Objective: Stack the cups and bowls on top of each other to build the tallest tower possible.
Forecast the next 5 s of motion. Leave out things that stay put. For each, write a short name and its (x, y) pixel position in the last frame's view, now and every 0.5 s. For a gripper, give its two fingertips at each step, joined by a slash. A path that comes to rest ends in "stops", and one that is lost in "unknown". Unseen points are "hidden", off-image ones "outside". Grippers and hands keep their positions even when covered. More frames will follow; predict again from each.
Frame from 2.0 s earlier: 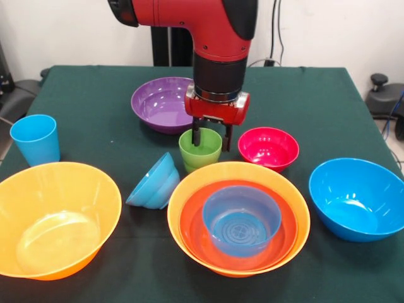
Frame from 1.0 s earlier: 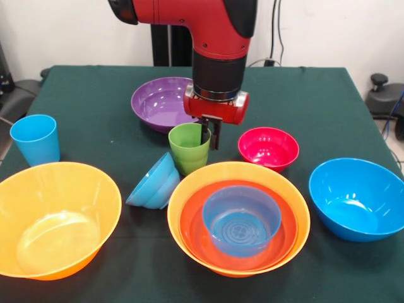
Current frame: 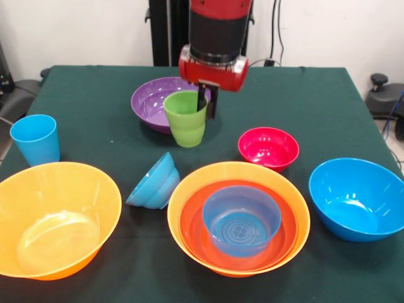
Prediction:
green cup: (186, 119) (187, 97) (199, 94) (225, 103) (251, 132) (255, 166) (254, 186) (252, 187) (253, 189) (253, 196) (252, 203)
gripper: (209, 118)/(209, 118) (209, 95)/(209, 95) (223, 93)/(223, 93) (252, 101)/(252, 101) (283, 131)/(283, 131) (290, 176)/(290, 176) (283, 189)/(283, 189) (281, 190)/(281, 190) (282, 192)/(282, 192) (283, 198)/(283, 198) (282, 205)/(282, 205)

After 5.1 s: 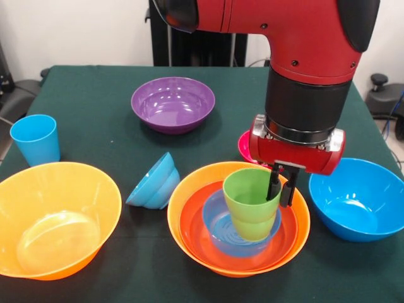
green cup: (252, 204) (253, 206) (250, 207) (245, 207) (243, 205) (250, 205) stops
gripper: (282, 206)/(282, 206) (282, 208)/(282, 208) (279, 209)/(279, 209) (271, 207)/(271, 207) (269, 204)/(266, 203) (281, 206)/(254, 199) (281, 206)/(254, 199) (284, 197)/(256, 190) (283, 187)/(253, 180) (267, 181)/(236, 174) (266, 167)/(236, 160)

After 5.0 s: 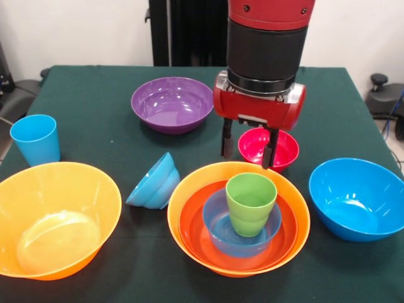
gripper: (264, 169)/(234, 162) (276, 162)/(246, 155) (294, 160)/(264, 154) (296, 157)/(268, 151) (295, 152)/(269, 146) (309, 149)/(283, 142) (312, 155)/(286, 148) (307, 169)/(282, 162) (312, 165)/(289, 158) (317, 167)/(295, 159) (317, 167)/(296, 159)

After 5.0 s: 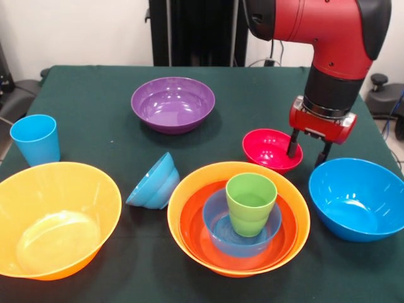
large blue bowl: (359, 199) (359, 199) (359, 199) (359, 199) (358, 199) (357, 195) (366, 210) (369, 217) stops
gripper: (317, 167)/(296, 159) (321, 164)/(300, 156) (327, 154)/(305, 145) (326, 150)/(303, 140) (326, 158)/(305, 147) (326, 165)/(308, 153) (323, 163)/(305, 151) (323, 158)/(305, 146) (335, 158)/(316, 146) (353, 164)/(332, 152) (352, 175)/(331, 163)

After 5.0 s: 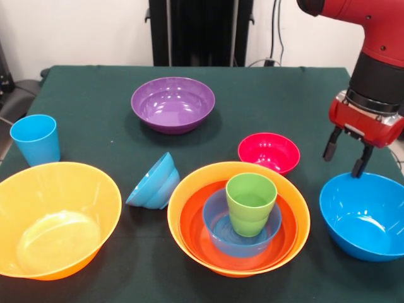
large blue bowl: (369, 217) (367, 211) (367, 209) stops
gripper: (353, 175)/(332, 162) (348, 173)/(328, 160) (347, 169)/(328, 155) (362, 150)/(339, 138) (379, 132)/(353, 120) (389, 130)/(363, 119) (393, 131)/(367, 120) (373, 144)/(350, 132) (361, 151)/(339, 138) (353, 157)/(333, 143) (341, 169)/(322, 155)

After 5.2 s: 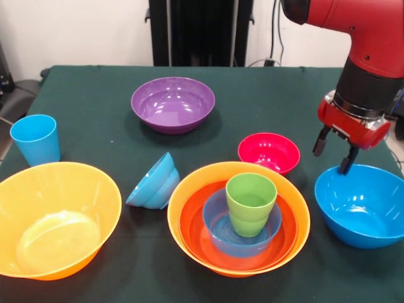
large blue bowl: (365, 206) (364, 205) (364, 205) (364, 205) (364, 205) (364, 205) (368, 206) (373, 204) (394, 191) (401, 162) (401, 134)
gripper: (339, 172)/(321, 158) (339, 171)/(321, 158) (340, 174)/(320, 160) (341, 181)/(321, 168) (337, 185)/(317, 171) (338, 187)/(318, 174) (336, 179)/(336, 179) (337, 179)/(337, 179) (357, 167)/(357, 167) (379, 139)/(379, 139) (386, 109)/(386, 109)

